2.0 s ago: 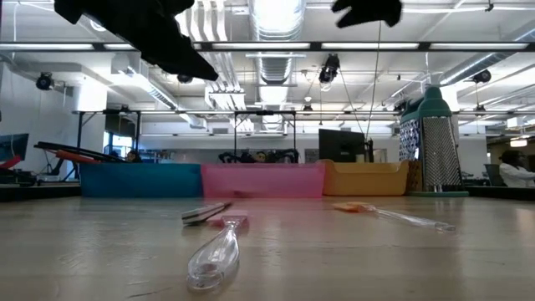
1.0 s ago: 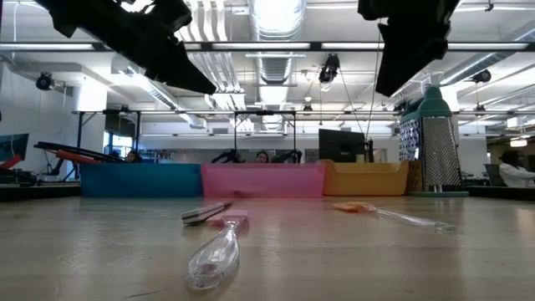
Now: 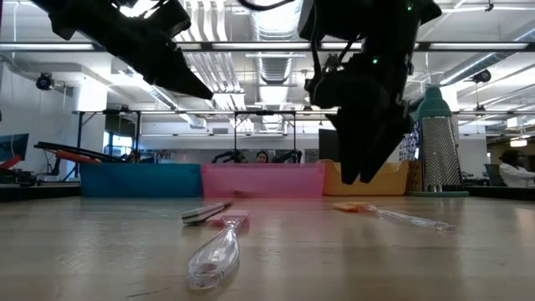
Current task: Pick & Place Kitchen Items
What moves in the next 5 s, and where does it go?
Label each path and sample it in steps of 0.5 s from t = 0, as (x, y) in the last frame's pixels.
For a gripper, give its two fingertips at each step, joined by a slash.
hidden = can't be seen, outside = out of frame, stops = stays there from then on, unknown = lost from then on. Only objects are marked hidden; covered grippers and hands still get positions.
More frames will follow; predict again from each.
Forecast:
orange silicone brush with clear handle: (393, 216) (394, 186) (395, 157) (396, 128) (375, 110) (367, 140) (363, 164) hidden hidden hidden hidden
robot's right gripper: (348, 181)/(365, 180) (342, 220)/(359, 215) (351, 206)/(354, 205) (352, 128)/(352, 128) (349, 102)/(349, 102) (343, 133)/(343, 133) (337, 160)/(337, 160) (341, 181)/(341, 181) (339, 178)/(340, 175) (343, 164)/(346, 161) (333, 124)/(337, 123)

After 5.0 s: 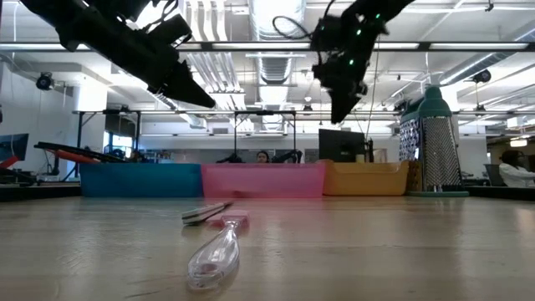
grey serving spoon: hidden hidden hidden hidden hidden hidden hidden hidden (464, 85) (387, 71) (307, 56)
robot's left gripper: (213, 104)/(215, 105) (213, 104)/(215, 105) (213, 105)/(215, 105) (213, 106)/(215, 106) (213, 106)/(214, 106) (212, 108)/(213, 108) (212, 108)/(213, 108) (212, 108)/(213, 108) (212, 108)/(213, 108) (213, 106)/(215, 105) (228, 74)/(233, 67)
robot's right gripper: (333, 124)/(337, 123) (346, 82)/(350, 85) (412, 59)/(416, 63) outside outside outside outside outside (503, 119)/(506, 122) (353, 84)/(355, 85) (298, 44)/(300, 44)

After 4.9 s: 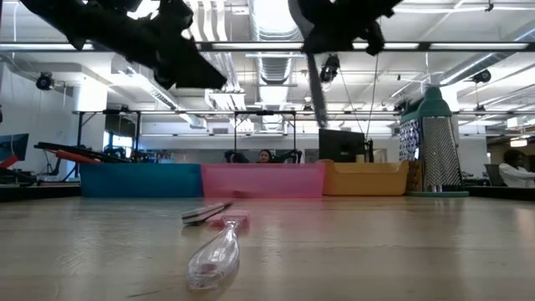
grey serving spoon: (310, 57) (294, 51) (282, 46) (282, 46) (279, 47) (272, 46) (261, 46) (216, 33) (168, 52) (159, 99) (141, 129)
robot's left gripper: (224, 86)/(227, 81) (244, 56)/(250, 50) (267, 59)/(278, 56) (277, 59)/(288, 57) (274, 58)/(285, 56) (280, 56)/(290, 53) (281, 62)/(284, 61) (226, 45)/(227, 45) (142, 67)/(142, 66) (144, 111)/(144, 109) (101, 137)/(102, 136)
robot's right gripper: (305, 55)/(307, 56) (286, 26)/(288, 27) (279, 26)/(280, 27) (276, 24)/(277, 25) (275, 26)/(276, 27) (269, 20)/(270, 21) (265, 21)/(266, 23) (272, 24)/(279, 30) (275, 36)/(282, 42) (278, 50)/(284, 54) (279, 55)/(286, 58)

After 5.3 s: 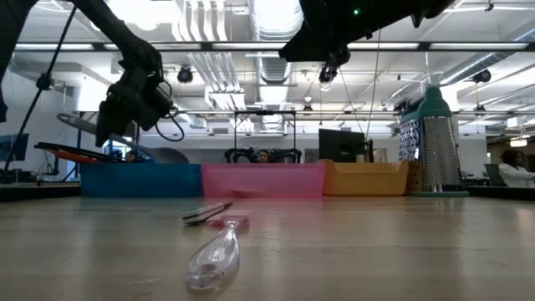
grey serving spoon: (124, 141) (105, 153) (98, 158) stops
knife with striped handle: (206, 212) (206, 212) (206, 212) (206, 212) (206, 212) (206, 212) (206, 212) (206, 213) (202, 213) (184, 208) (162, 199)
robot's left gripper: (96, 146)/(97, 144) (103, 158)/(104, 157) (106, 150)/(112, 145) (108, 118)/(116, 114) (124, 81)/(133, 71) (173, 70)/(183, 59) (198, 123)/(216, 110) (209, 175)/(230, 166) (203, 224)/(225, 225) (187, 228)/(195, 232) (182, 217)/(182, 217)
robot's right gripper: (280, 56)/(286, 59) (282, 64)/(288, 67) (283, 66)/(289, 69) (281, 59)/(287, 63) (279, 52)/(285, 56) (297, 61)/(301, 63) (315, 75)/(320, 77) (318, 80)/(324, 81) stops

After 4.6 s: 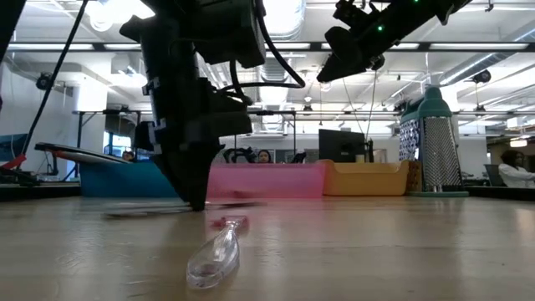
knife with striped handle: (180, 207) (157, 197) (186, 135) (221, 115) (243, 139) (249, 156) (251, 174) hidden hidden hidden hidden
robot's left gripper: (187, 229)/(191, 231) (177, 205)/(177, 205) (195, 136)/(196, 136) (225, 114)/(225, 114) (243, 143)/(243, 143) (249, 160)/(249, 160) (252, 174)/(253, 174) (258, 176)/(258, 176) (251, 182)/(252, 182) (248, 187)/(252, 188) (244, 161)/(252, 161)

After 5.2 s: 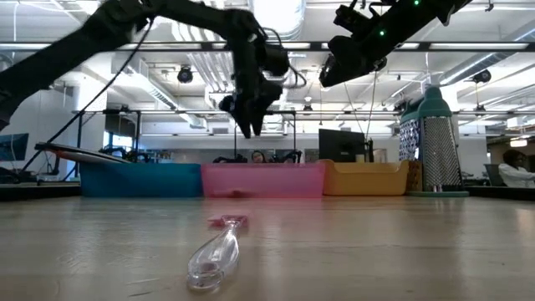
pink silicone brush with clear handle: (218, 251) (218, 251) (218, 251) (218, 251) (218, 251) (218, 251) (241, 242) (263, 232) (302, 193) (366, 108) (364, 100)
robot's left gripper: (246, 138)/(255, 136) (241, 94)/(248, 89) (214, 93)/(214, 93) (180, 96)/(187, 98) (148, 115)/(153, 117) (144, 116)/(149, 115) (142, 121)/(148, 119) (143, 121)/(149, 119) (144, 120)/(150, 118) (146, 118)/(152, 117) (153, 111)/(158, 109)
robot's right gripper: (323, 86)/(327, 85) (325, 88)/(328, 87) (308, 68)/(311, 71) (277, 88)/(281, 90) (245, 126)/(267, 137) (220, 201)/(261, 208) (218, 241)/(257, 239) (253, 270)/(269, 263) (274, 184)/(274, 184) (319, 91)/(319, 91) (330, 87)/(330, 87)

